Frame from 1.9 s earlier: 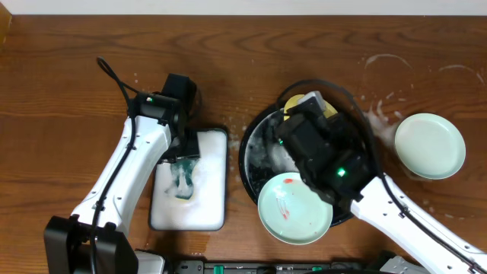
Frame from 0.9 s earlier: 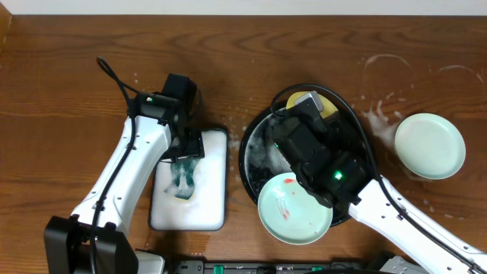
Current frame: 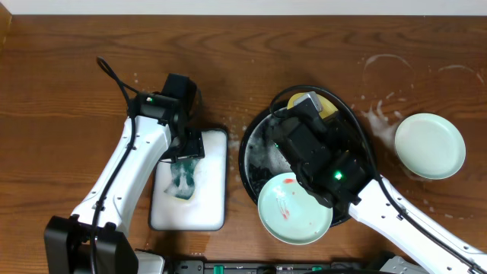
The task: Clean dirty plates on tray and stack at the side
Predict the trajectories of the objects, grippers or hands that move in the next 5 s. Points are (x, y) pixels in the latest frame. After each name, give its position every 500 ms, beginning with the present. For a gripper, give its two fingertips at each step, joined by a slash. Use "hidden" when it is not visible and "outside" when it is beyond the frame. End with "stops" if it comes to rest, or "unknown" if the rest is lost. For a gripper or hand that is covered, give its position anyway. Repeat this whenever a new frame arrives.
yellow plate: (317, 125) (317, 125) (320, 124) (324, 125) (325, 126) (321, 124) (322, 125) (335, 124) (372, 123) (437, 142) (433, 144)
robot's right gripper: (339, 114)/(339, 114) (340, 114)/(340, 114) (342, 113)/(342, 113) (341, 114)/(341, 114) (341, 114)/(341, 114) (341, 114)/(341, 114) (339, 110)/(339, 110) (350, 115)/(350, 115) (422, 127)/(422, 127) (466, 146)/(475, 163) (356, 144)/(375, 150)

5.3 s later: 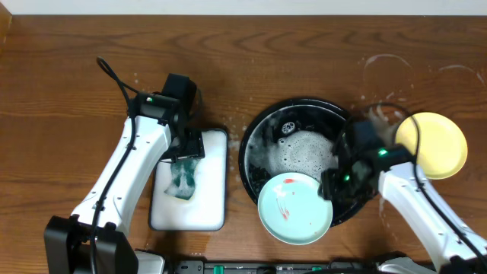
light green plate: (295, 209) (293, 183) (298, 168) (304, 159) (303, 159) (304, 150) (307, 155) (306, 152) (305, 147) stops
robot's left gripper: (164, 155)/(195, 151) (164, 155)/(195, 151) (164, 155)/(195, 151) (164, 155)/(195, 151) (164, 155)/(195, 150) (164, 154)/(195, 150) (164, 154)/(195, 149) (165, 152)/(196, 148) (174, 160)/(200, 156) (185, 161)/(187, 160) (168, 174)/(192, 171)
robot's right gripper: (320, 192)/(340, 193) (327, 192)/(327, 192) (333, 148)/(333, 148) (335, 167)/(349, 167) (338, 167)/(338, 167) (330, 159)/(345, 160) (337, 137)/(348, 139) (335, 146)/(335, 146) (337, 151)/(337, 151) stops

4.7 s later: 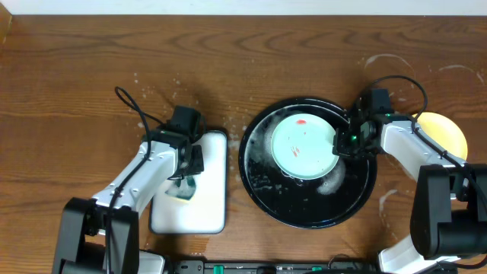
soapy green and yellow sponge: (183, 183) (187, 181) (190, 179) (196, 165) (196, 164) (195, 165) (196, 167) (194, 169) (190, 172) (186, 171) (213, 146)
robot's left gripper: (179, 165)/(191, 163) (168, 179)/(192, 175) (190, 178)/(193, 178) (183, 156)/(205, 152) (196, 152)/(198, 151) (183, 158)/(203, 156) (185, 168)/(205, 166) (189, 173)/(200, 172) (182, 161)/(201, 159) (187, 168)/(189, 168) (199, 133)/(202, 133)

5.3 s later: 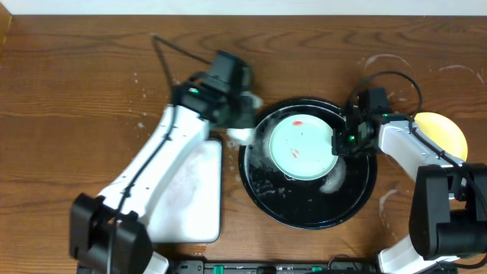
light green plate: (304, 147) (303, 148) (301, 148) (300, 148) (300, 148) (298, 147) (297, 147) (291, 146) stops
soapy green and yellow sponge: (245, 120) (293, 144) (284, 142) (302, 141) (313, 148) (295, 140) (278, 133) (278, 134) (293, 135) (304, 143) (296, 135)
robot's left gripper: (246, 114)/(249, 114) (305, 151)/(307, 151) (280, 139)/(282, 139) (303, 139)/(305, 139) (310, 147)/(312, 146) (297, 132)/(299, 132) (271, 130)/(273, 129) (280, 130)/(282, 130) (292, 136)/(294, 135) (302, 146)/(304, 145) (289, 133)/(291, 133)
robot's right gripper: (336, 147)/(336, 147) (333, 146)/(333, 146) (332, 146)/(332, 146) (331, 147)/(331, 147) (331, 147)/(331, 147) (331, 147)/(331, 147) (329, 148)/(329, 148) (325, 151)/(325, 151) stops

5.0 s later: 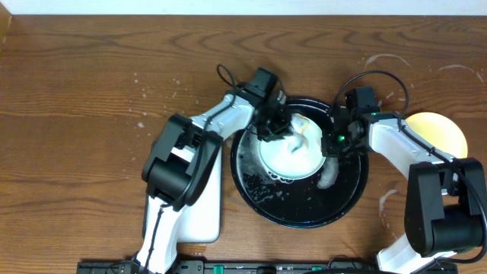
light green plate: (292, 146) (290, 147) (291, 147) (291, 147) (297, 151) (300, 152) (311, 147) (313, 144) stops
soapy green and yellow sponge: (296, 135) (272, 140) (274, 140) (291, 143) (255, 125) (202, 161) (187, 181) (181, 190) stops
robot's left gripper: (289, 133)/(291, 133) (263, 138)/(265, 137) (279, 131)/(281, 131) (289, 144)/(291, 143) (254, 121)/(257, 120) (204, 152)/(207, 152) (168, 175)/(195, 169) stops
robot's right gripper: (325, 149)/(325, 149) (324, 148)/(324, 148) (324, 149)/(324, 149) (324, 148)/(324, 148) (330, 149)/(330, 149) (331, 150)/(332, 150) (346, 144)/(346, 144) (340, 134)/(340, 134) (330, 129)/(330, 129) (330, 127)/(330, 127) (329, 124)/(329, 124)

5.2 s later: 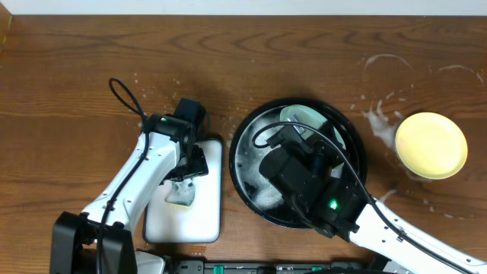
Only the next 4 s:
light green plate: (313, 141) (312, 139) (313, 137) (314, 135) (314, 135) (313, 134) (311, 132) (328, 128) (358, 121)
robot's right gripper: (328, 124)/(328, 124) (327, 121)/(327, 121) (330, 120)/(330, 120) (331, 120)/(331, 120) (331, 120)/(331, 120) (331, 120)/(331, 120) (329, 117)/(329, 117) (335, 118)/(335, 118) (385, 124)/(385, 124)

